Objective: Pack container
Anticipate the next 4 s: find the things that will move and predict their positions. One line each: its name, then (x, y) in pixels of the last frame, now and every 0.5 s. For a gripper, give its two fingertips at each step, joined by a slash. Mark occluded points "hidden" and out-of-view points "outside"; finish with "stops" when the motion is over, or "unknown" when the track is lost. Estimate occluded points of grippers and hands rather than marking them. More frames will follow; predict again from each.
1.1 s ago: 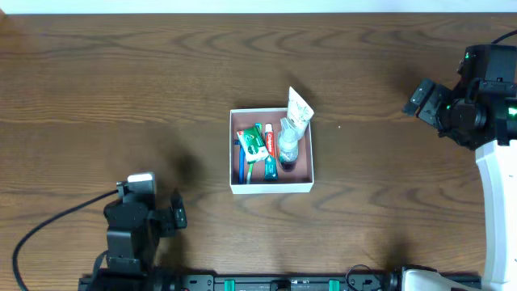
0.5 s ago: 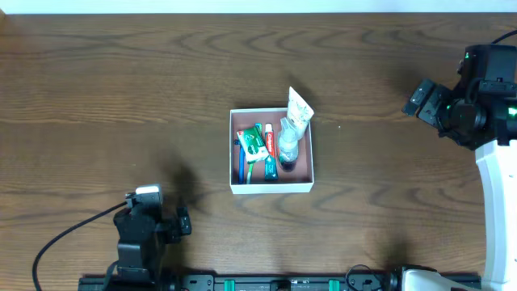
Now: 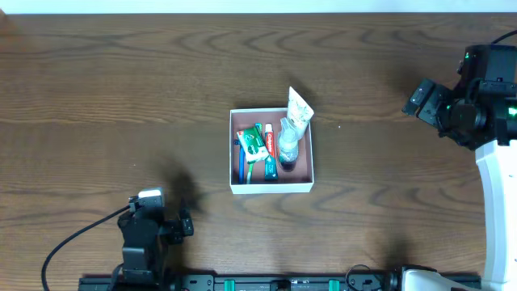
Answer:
right gripper: (404, 111)/(440, 134) (404, 111)/(440, 134) (403, 111)/(440, 135) (402, 120)/(439, 140) (390, 153)/(430, 155) (383, 172)/(424, 173) stops

